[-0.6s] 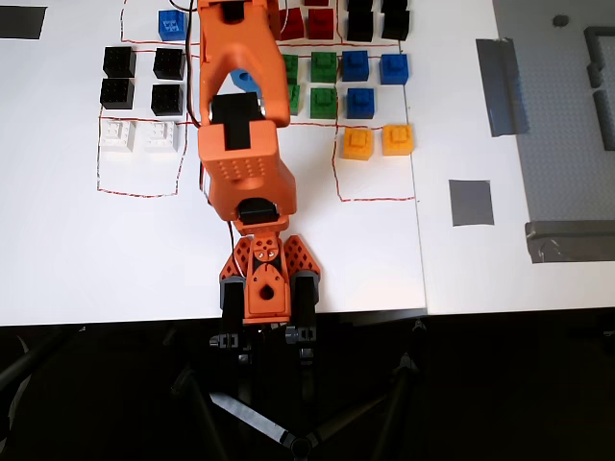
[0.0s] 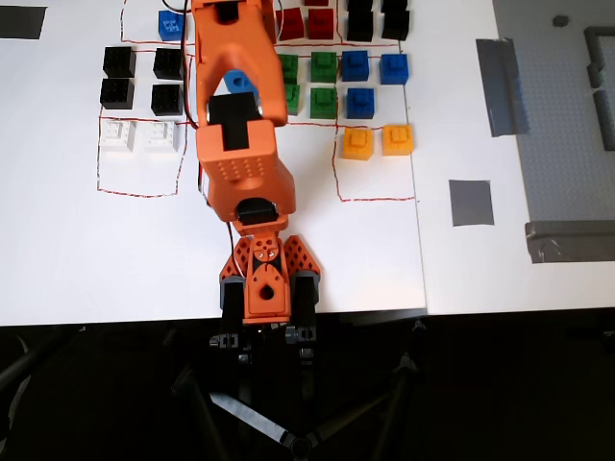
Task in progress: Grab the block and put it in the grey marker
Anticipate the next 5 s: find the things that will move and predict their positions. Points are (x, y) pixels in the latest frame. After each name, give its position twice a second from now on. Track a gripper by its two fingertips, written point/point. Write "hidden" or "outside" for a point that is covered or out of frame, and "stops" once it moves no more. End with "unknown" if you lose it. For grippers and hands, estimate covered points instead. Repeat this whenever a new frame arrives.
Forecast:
robot gripper: (257, 104)/(226, 108) (223, 104)/(191, 112) (191, 99)/(157, 111) (171, 83)/(137, 96) (175, 91)/(142, 105) (181, 95)/(148, 109) (184, 98)/(151, 111) (184, 100)/(153, 113) (183, 103)/(157, 114) (183, 103)/(157, 114) (176, 76)/(150, 88)

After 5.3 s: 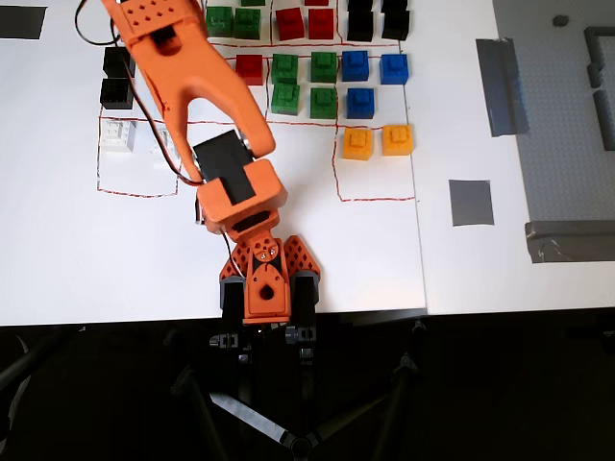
robot gripper: (199, 71)/(171, 82) (314, 97)/(285, 92) (396, 165)/(378, 142) (455, 200)/(446, 173) (474, 211)/(466, 184) (472, 215)/(467, 187) (470, 215)/(467, 184) (444, 185)/(431, 155) (362, 124)/(332, 108) (286, 107)/(256, 104) (263, 104)/(234, 105)

